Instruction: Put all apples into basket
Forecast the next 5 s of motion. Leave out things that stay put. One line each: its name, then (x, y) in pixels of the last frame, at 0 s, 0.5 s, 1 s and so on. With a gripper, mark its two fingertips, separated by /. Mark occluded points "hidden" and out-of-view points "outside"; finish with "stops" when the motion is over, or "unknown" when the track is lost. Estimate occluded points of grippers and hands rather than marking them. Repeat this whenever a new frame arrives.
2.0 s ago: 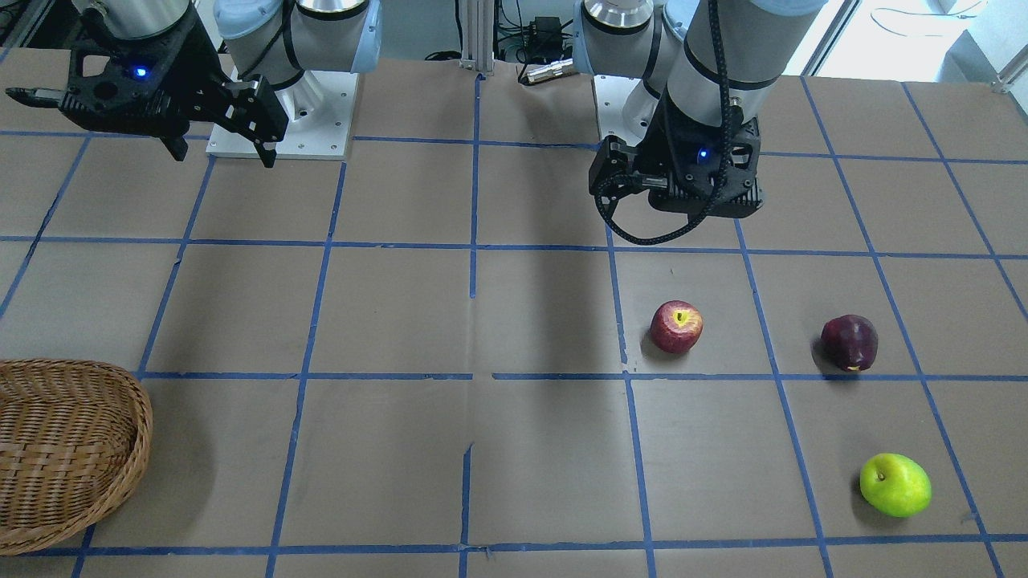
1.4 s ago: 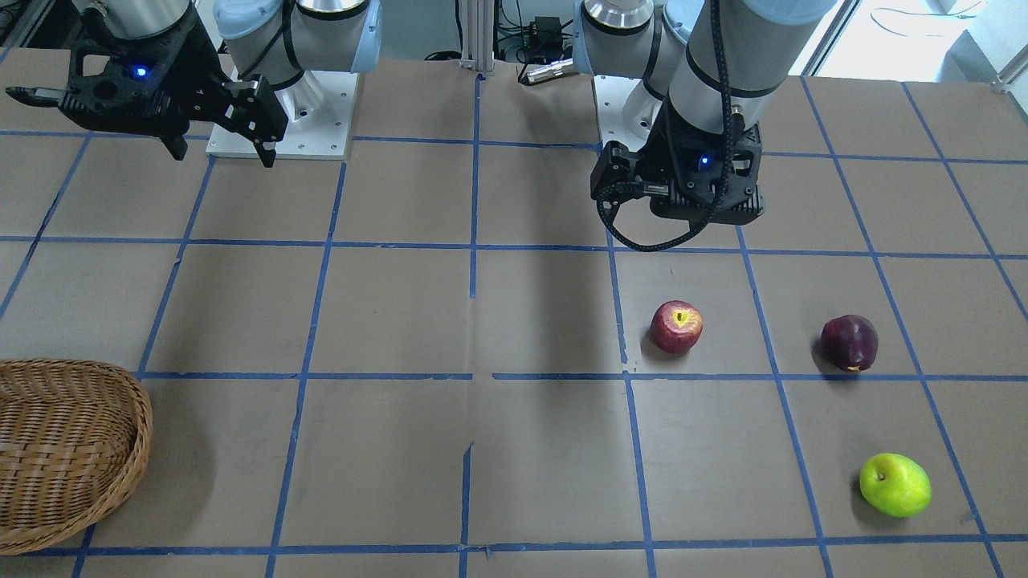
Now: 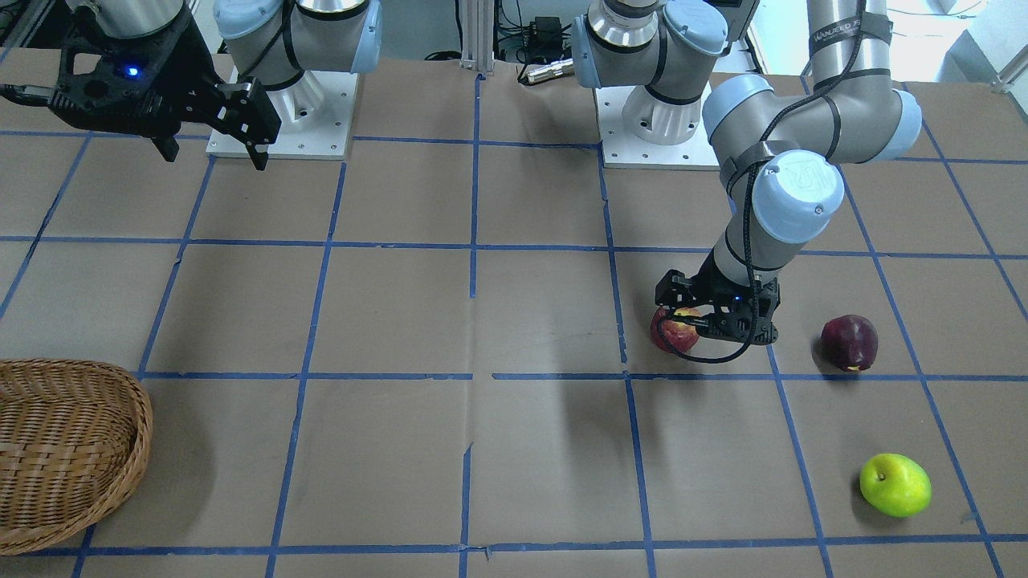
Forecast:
red apple: (676, 326) (676, 326) (676, 326) (674, 326) (587, 325) (500, 325) (463, 327) stops
robot's left gripper: (728, 322)/(668, 314) (716, 328)/(660, 321) (706, 334)/(652, 327) (696, 339)/(648, 334) (627, 335)/(582, 332) (512, 330)/(465, 328) (493, 337)/(439, 334) (594, 359)/(533, 350) (821, 377)/(759, 365) (883, 371)/(824, 358) (889, 361)/(834, 352)
robot's right gripper: (261, 165)/(179, 158) (259, 170)/(176, 162) (258, 170)/(175, 163) (255, 166)/(172, 158) (257, 159)/(174, 151) (257, 161)/(174, 153) (257, 164)/(174, 156) (270, 195)/(193, 187) (340, 273)/(275, 256) (446, 301)/(387, 284) (478, 312)/(422, 296)

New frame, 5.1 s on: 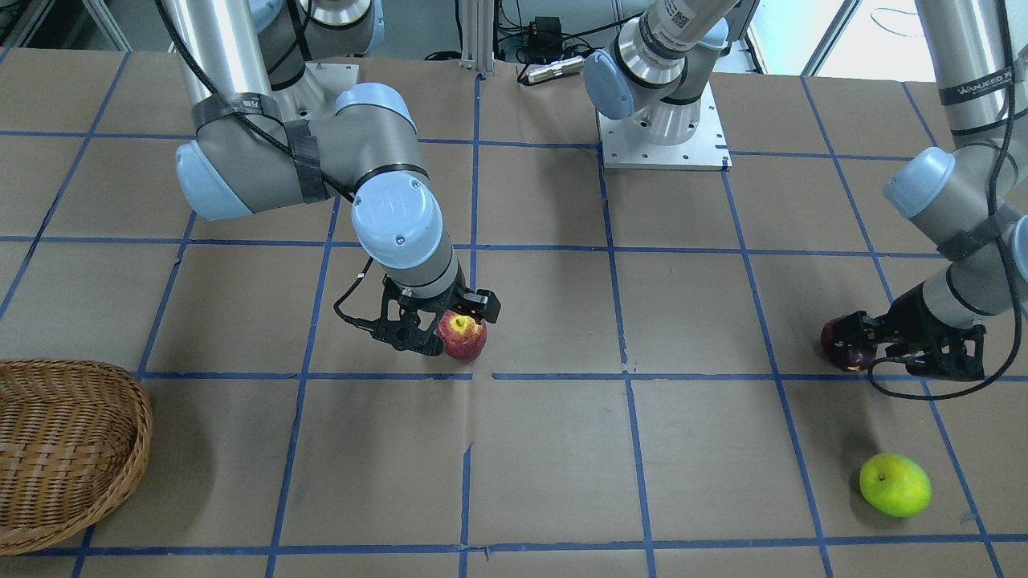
red apple: (461, 332) (461, 332) (461, 332) (455, 337) (377, 350) (262, 368) (124, 392) (20, 415) (21, 432) (23, 450) (24, 462)
dark purple apple: (848, 342) (844, 343) (841, 345) (831, 358) (771, 371) (680, 374) (565, 360) (478, 350) (475, 351) stops
robot's left gripper: (883, 356)/(831, 350) (862, 346)/(814, 343) (859, 343)/(815, 340) (856, 352)/(808, 345) (780, 374)/(726, 362) (617, 360)/(563, 351) (521, 343)/(470, 336) (502, 351)/(449, 345) (547, 367)/(486, 357) (768, 388)/(705, 372) (896, 445)/(832, 414)
robot's right gripper: (479, 316)/(423, 300) (484, 336)/(431, 320) (487, 337)/(436, 320) (476, 339)/(434, 323) (384, 356)/(337, 337) (173, 378)/(117, 361) (51, 387)/outside (35, 432)/outside (35, 445)/outside (41, 449)/outside (161, 410)/(95, 388)

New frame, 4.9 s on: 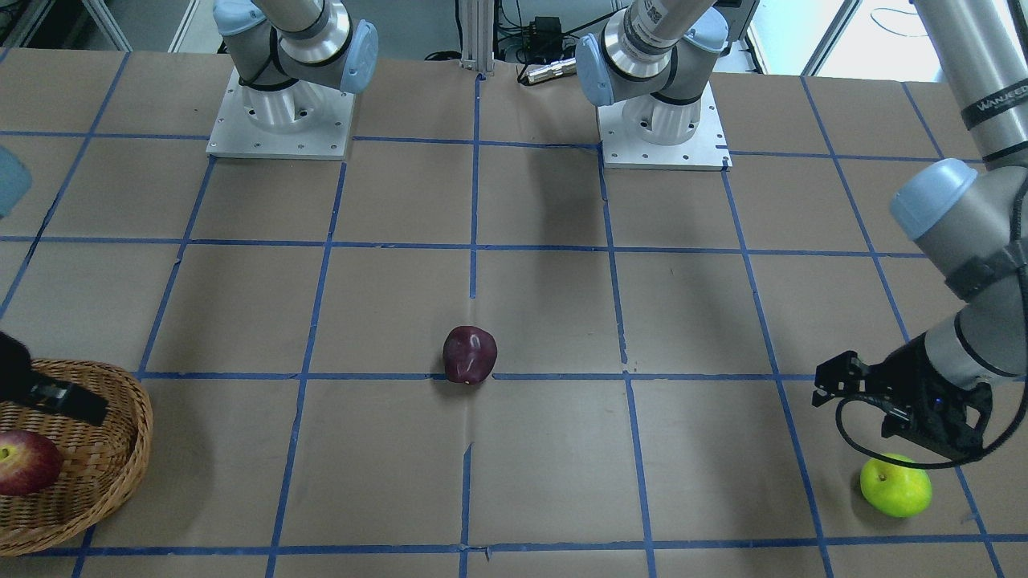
dark purple apple: (469, 353) (469, 353) (469, 353) (469, 353) (453, 363) (437, 372) (411, 380) (196, 376) (16, 372) hidden hidden
green apple: (895, 485) (895, 485) (895, 485) (893, 484) (838, 456) (783, 427) (723, 399) (580, 382) (460, 369) (456, 376) (461, 379)
robot's left gripper: (875, 427)/(811, 400) (931, 475)/(869, 442) (935, 490)/(879, 459) (920, 505)/(868, 475) (901, 490)/(861, 468) (843, 458)/(803, 440) (738, 407)/(700, 398) (600, 380)/(555, 375) (475, 364)/(429, 364) (475, 380)/(428, 379) (496, 387)/(444, 386)
robot's right gripper: (98, 421)/(29, 402) (349, 386)/(290, 360) (474, 364)/(421, 339) (497, 361)/(445, 337) (495, 358)/(445, 335) (505, 372)/(462, 349) (438, 389)/(391, 362) (238, 396)/(180, 373) (30, 375)/outside outside outside

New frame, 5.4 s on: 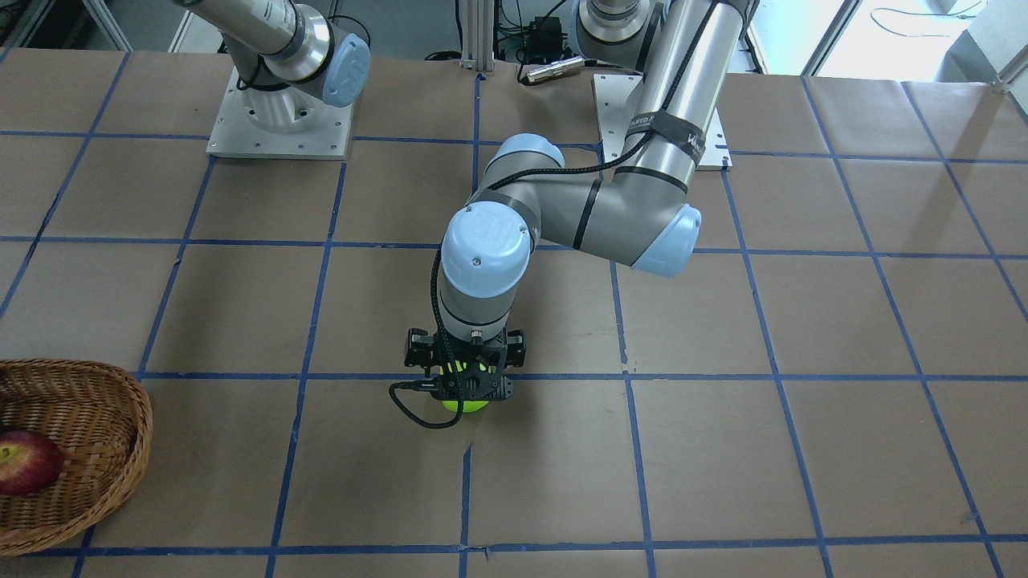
green apple: (464, 382) (464, 382) (464, 382) (464, 382) (465, 382) (465, 383) (448, 391) (431, 399) (306, 407) (136, 414) (70, 424)
robot's left gripper: (493, 372)/(431, 371) (518, 307)/(447, 303) (645, 256)/(568, 251) (739, 246)/(660, 240) (758, 243)/(679, 237) (755, 240)/(676, 234) (752, 238)/(673, 232) (751, 238)/(672, 231) (750, 239)/(671, 233) (744, 240)/(665, 233) (732, 239)/(654, 232)
robot's right gripper: outside (3, 385)/outside (209, 375)/(138, 360) (395, 369)/(327, 364) (474, 391)/(410, 394) (499, 383)/(439, 389) (497, 376)/(440, 381) (478, 387)/(430, 391) (298, 407)/(242, 398) (106, 412)/(50, 403) (89, 431)/(35, 422)

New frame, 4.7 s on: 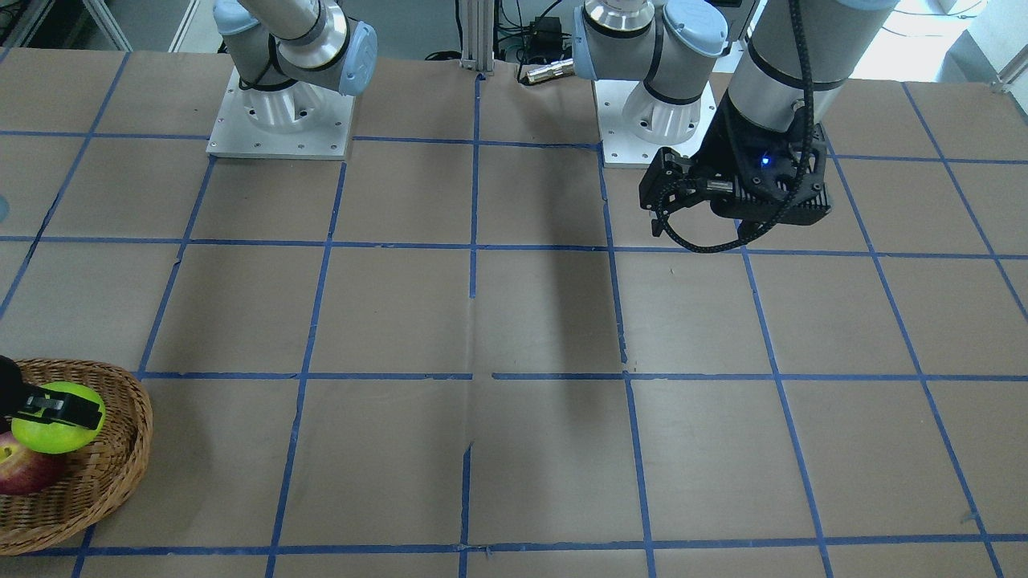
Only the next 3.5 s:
green apple: (58, 417) (80, 431) (92, 434) stops
robot's right gripper: (94, 420)/(39, 412) (86, 434)/(30, 424) (65, 409)/outside (99, 279)/(20, 264) (185, 159)/(100, 151) (221, 140)/(140, 135) (271, 136)/(193, 134) (288, 151)/(211, 150)

